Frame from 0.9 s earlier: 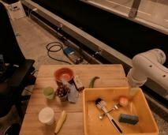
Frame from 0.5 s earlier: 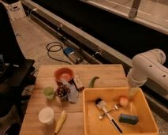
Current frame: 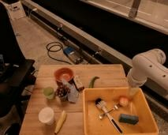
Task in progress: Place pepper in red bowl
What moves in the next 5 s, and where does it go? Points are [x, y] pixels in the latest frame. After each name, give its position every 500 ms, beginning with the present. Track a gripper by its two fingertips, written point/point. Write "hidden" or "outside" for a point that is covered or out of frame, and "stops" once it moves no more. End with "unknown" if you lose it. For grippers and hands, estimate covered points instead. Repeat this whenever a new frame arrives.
robot's right gripper: [130, 96]/[126, 80] [130, 96]/[126, 80] [130, 95]/[125, 79] [128, 87]/[117, 74] [122, 83]/[109, 73] [122, 82]/[109, 71] [112, 69]/[99, 61] [101, 76]/[89, 68] [100, 77]/[89, 69] [97, 80]/[85, 74] [96, 84]/[84, 79]

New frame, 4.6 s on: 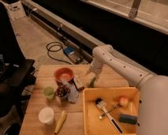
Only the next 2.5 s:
green chili pepper: [93, 81] [93, 81] [92, 81] [90, 80] [80, 75] [70, 70]
robot's right gripper: [97, 81]/[85, 75] [96, 85]/[84, 79] [94, 87]/[86, 83] [90, 83]/[89, 82] [86, 75]/[85, 74] [72, 70]/[71, 70]

